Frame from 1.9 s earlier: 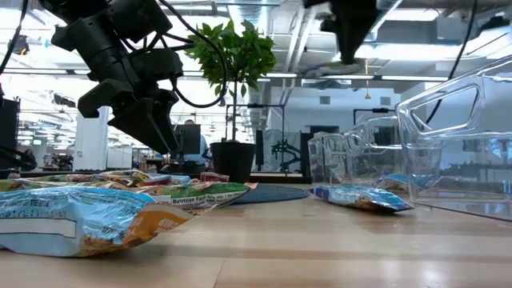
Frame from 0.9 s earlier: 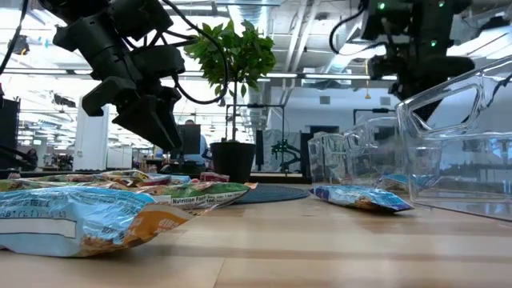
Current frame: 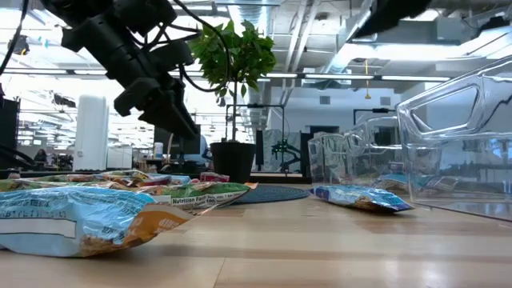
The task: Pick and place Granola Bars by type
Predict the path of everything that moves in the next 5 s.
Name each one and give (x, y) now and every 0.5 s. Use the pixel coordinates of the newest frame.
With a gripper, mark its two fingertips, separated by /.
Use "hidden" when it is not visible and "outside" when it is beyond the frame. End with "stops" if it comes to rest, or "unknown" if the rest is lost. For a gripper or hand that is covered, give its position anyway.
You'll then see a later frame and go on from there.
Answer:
light blue and orange granola bar: (108, 178) (108, 178) (108, 178) (108, 179) (116, 173) (158, 139) (199, 106) (256, 64) (349, 46) (415, 36) (444, 77)
robot's left gripper: (197, 134)/(193, 139) (184, 151)/(175, 154) (143, 168)/(128, 165) (128, 167)/(107, 167) (123, 196)/(101, 200) (120, 191)/(109, 193) (163, 159)/(154, 159) (280, 31)/(276, 30) (372, 25)/(371, 23) (453, 7)/(455, 3) outside
robot's right gripper: (363, 29)/(355, 35) (369, 5)/(357, 13) outside/(367, 4) (396, 15)/(377, 21) (390, 3)/(376, 8) outside outside (377, 30)/(381, 29) (389, 56)/(398, 52) (405, 68)/(415, 63) (403, 64)/(414, 60)

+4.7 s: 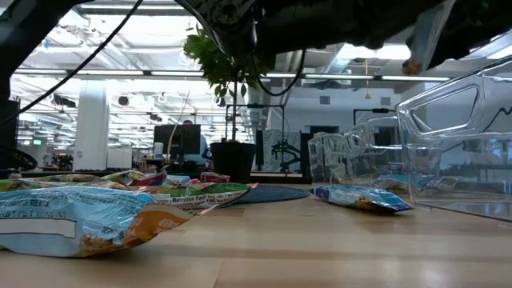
light blue and orange granola bar: (432, 27) (452, 111) (472, 194) stops
robot's left gripper: outside outside (444, 27)/(440, 15) (303, 82)/(290, 76) (182, 146)/(159, 147) (184, 120)/(177, 130) (177, 112)/(175, 122) (178, 111)/(175, 121) (153, 121)/(152, 133) (149, 122)/(148, 134) (149, 122)/(148, 134)
robot's right gripper: (404, 66)/(415, 62) (403, 64)/(414, 60) (403, 64)/(413, 60) (394, 62)/(403, 57) (372, 54)/(377, 48) (316, 50)/(311, 46) (302, 57)/(293, 58) (252, 78)/(245, 80) (208, 134)/(213, 136) (211, 159)/(218, 160) (215, 160)/(223, 162)

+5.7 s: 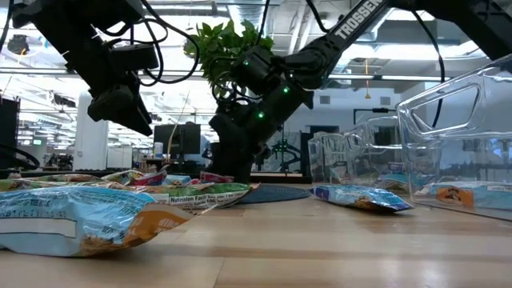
red granola bar: (216, 179) (218, 179) (218, 179) (218, 179) (218, 179) (218, 179) (218, 179) (219, 179) (223, 180) (227, 180) (231, 180)
robot's right gripper: (212, 175)/(220, 175) (213, 165)/(217, 161) (241, 171)/(238, 164) (231, 172)/(219, 160) (236, 175)/(216, 158) (234, 176)/(213, 159) (235, 176)/(214, 160) (231, 175)/(210, 160) (231, 186)/(210, 173) (224, 177)/(217, 173) (223, 176)/(220, 174)

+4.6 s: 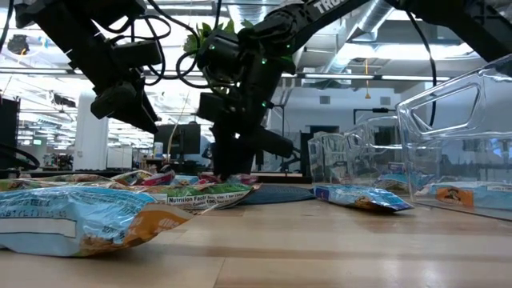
red granola bar: (228, 180) (232, 180) (233, 178) (235, 180) (236, 182) (236, 182) (236, 182) (239, 181) (240, 181) (242, 179) (252, 147)
robot's right gripper: (222, 177)/(218, 173) (222, 176)/(220, 174) (220, 173)/(220, 173) (234, 162)/(234, 162) (240, 167)/(234, 163) (236, 174)/(226, 168) (237, 180)/(229, 175) (237, 179)/(233, 176) (238, 178)/(236, 177) (240, 176)/(238, 175) (252, 144)/(251, 143)

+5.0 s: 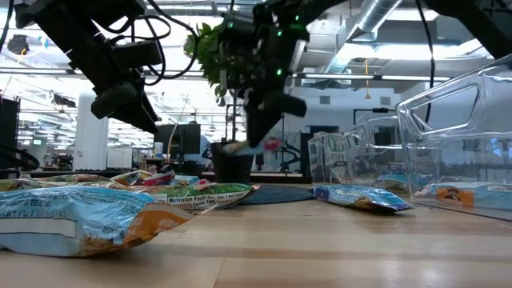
red granola bar: (252, 147) (306, 103) (333, 120) (360, 138) (344, 179) stops
robot's left gripper: (156, 121)/(156, 132) (156, 121)/(156, 132) (156, 122)/(155, 133) (156, 123)/(156, 134) (156, 123)/(156, 134) (160, 126)/(158, 135) (195, 99)/(179, 102) (253, 90)/(239, 101) (290, 105)/(274, 116) (332, 158)/(312, 170) (362, 179)/(340, 192)
robot's right gripper: (252, 144)/(251, 143) (303, 102)/(302, 101) (340, 120)/(340, 120) (356, 141)/(356, 141) (354, 138)/(354, 138) (316, 52)/(311, 57) (347, 32)/(335, 38) (374, 11)/(361, 15) (373, 46)/(361, 49) (375, 30)/(361, 32) (385, 41)/(369, 43)

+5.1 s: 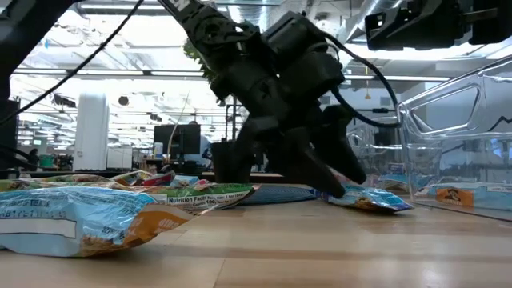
light blue and orange granola bar: (472, 194) (472, 194) (472, 194) (472, 194) (472, 194) (472, 194) (472, 194) (473, 194) (478, 194) (484, 194) (485, 194)
blue and purple granola bar: (362, 198) (346, 196) (346, 196) (349, 188) (349, 181) (341, 176) (353, 158) (353, 120) (366, 109) (380, 97) (393, 149)
clear plastic bin: (462, 144) (462, 144) (462, 144) (462, 144) (462, 144) (462, 144) (462, 144) (463, 144) (469, 145) (474, 145) (475, 146)
robot's left gripper: (362, 183)/(340, 197) (344, 196)/(323, 205) (341, 197)/(326, 206) (344, 192)/(336, 199) (344, 181)/(336, 187) (334, 176)/(326, 181) (344, 154)/(334, 157) (354, 113)/(351, 117) (370, 85)/(372, 88) (377, 90)/(383, 91) (382, 91)/(390, 92)
robot's right gripper: (385, 42)/(369, 43) (385, 44)/(369, 45) (383, 42)/(368, 43) (383, 42)/(368, 44) (366, 51)/(355, 51) (364, 48)/(354, 47) (372, 37)/(360, 36) (375, 29)/(366, 30) (405, 3)/(395, 7) outside outside

